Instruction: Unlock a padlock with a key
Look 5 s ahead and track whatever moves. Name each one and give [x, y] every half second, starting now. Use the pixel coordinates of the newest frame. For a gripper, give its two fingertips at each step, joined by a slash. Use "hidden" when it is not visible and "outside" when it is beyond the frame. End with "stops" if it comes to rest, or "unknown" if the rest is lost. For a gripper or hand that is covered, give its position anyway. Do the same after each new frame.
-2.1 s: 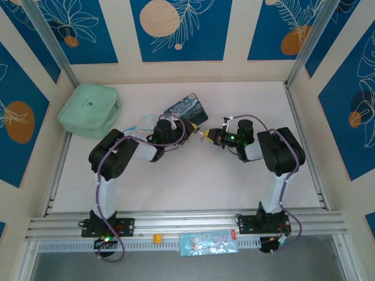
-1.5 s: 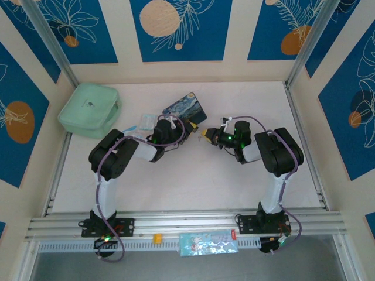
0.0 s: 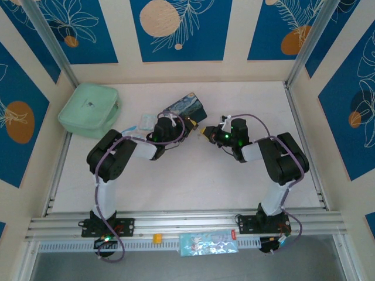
Starry Night tin box: [185, 112] [185, 113] [186, 115] [187, 116] [190, 118] [191, 119] [186, 115] stops
small padlock: [195, 127] [195, 127] [195, 127] [197, 129] [201, 132] [203, 134] [198, 130] stops
small keys on a ring: [199, 133] [199, 134] [199, 135] [201, 137] [205, 140] [209, 143] [211, 143] [208, 140] [207, 139] [206, 138] [204, 136]
left gripper: [196, 124]/[193, 127] [196, 125]/[194, 128] [197, 126]/[194, 129] [199, 128]/[197, 131] [202, 131]/[200, 134] [204, 132]/[202, 135] [200, 128]/[197, 131] stops
right gripper: [201, 131]/[201, 133] [201, 132]/[201, 134] [200, 133]/[200, 135] [202, 135]/[202, 138] [206, 139]/[206, 141] [209, 141]/[209, 143] [212, 141]/[212, 144] [209, 137]/[209, 139] [208, 136]/[208, 138] [208, 135]/[208, 138] [206, 134]/[206, 136]

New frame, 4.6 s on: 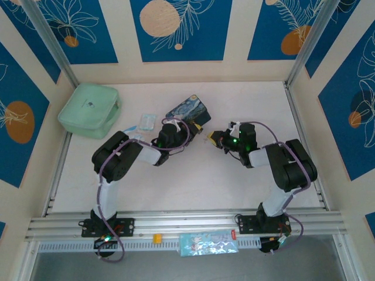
left gripper: [201, 128]/[199, 131] [199, 126]/[196, 129] [199, 126]/[196, 129] [198, 127]/[196, 130] [199, 129]/[196, 131] [200, 131]/[198, 134] [199, 133]/[197, 135] [196, 133]/[194, 137] [198, 130]/[193, 138] [203, 129]/[197, 140] [206, 131]/[201, 138]

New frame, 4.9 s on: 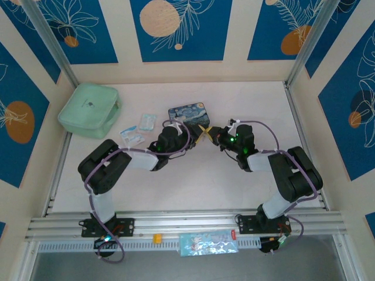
small keys on a ring: [204, 136] [204, 133] [204, 131] [207, 135] [207, 139] [206, 141] [205, 142] [206, 143] [208, 144] [207, 143] [205, 142]
left gripper: [206, 131]/[201, 139] [205, 130]/[202, 134] [205, 128]/[203, 130] [207, 133]/[206, 135] [207, 136]/[206, 138] [207, 135]/[205, 137] [207, 132]/[203, 136] [206, 132]/[201, 136] stops
right gripper: [205, 130]/[206, 133] [208, 125]/[210, 129] [211, 121]/[214, 124] [210, 128]/[211, 130] [206, 132]/[207, 134] [205, 135]/[206, 137] [206, 137]/[206, 139] [207, 139]/[207, 141] [210, 140]/[210, 142] [208, 140]/[208, 141] [206, 139]/[206, 140]

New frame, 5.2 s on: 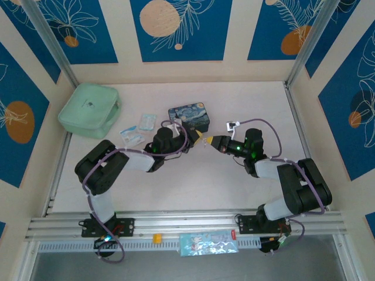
left gripper: [203, 136]/[202, 138] [205, 132]/[204, 134] [206, 132]/[205, 135] [206, 130]/[205, 132] [206, 129]/[205, 132] [206, 129]/[205, 131] [205, 129]/[204, 132] [204, 130]/[203, 133] [204, 130]/[203, 132] [205, 129]/[204, 132] [199, 132]/[197, 134]

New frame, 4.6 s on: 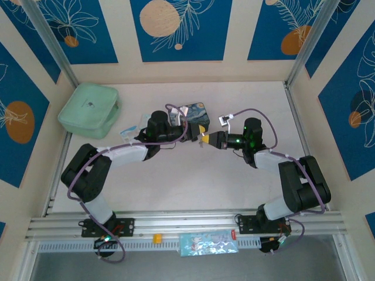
small keys on a ring: [202, 140] [206, 140] [207, 143] [209, 145] [208, 148] [204, 149] [200, 148] [199, 146] stops
left gripper: [205, 129]/[204, 132] [197, 132]/[196, 135] [196, 133]/[194, 135] [196, 133]/[192, 136] [196, 135]/[193, 137] [197, 134]/[195, 137] [200, 131]/[197, 134] stops
right gripper: [202, 138]/[202, 139] [206, 140]/[206, 142] [207, 142]/[207, 143] [208, 143]/[208, 145] [207, 146]/[207, 148] [204, 148]/[204, 149] [200, 146]/[200, 148] [200, 145]/[200, 146] stops

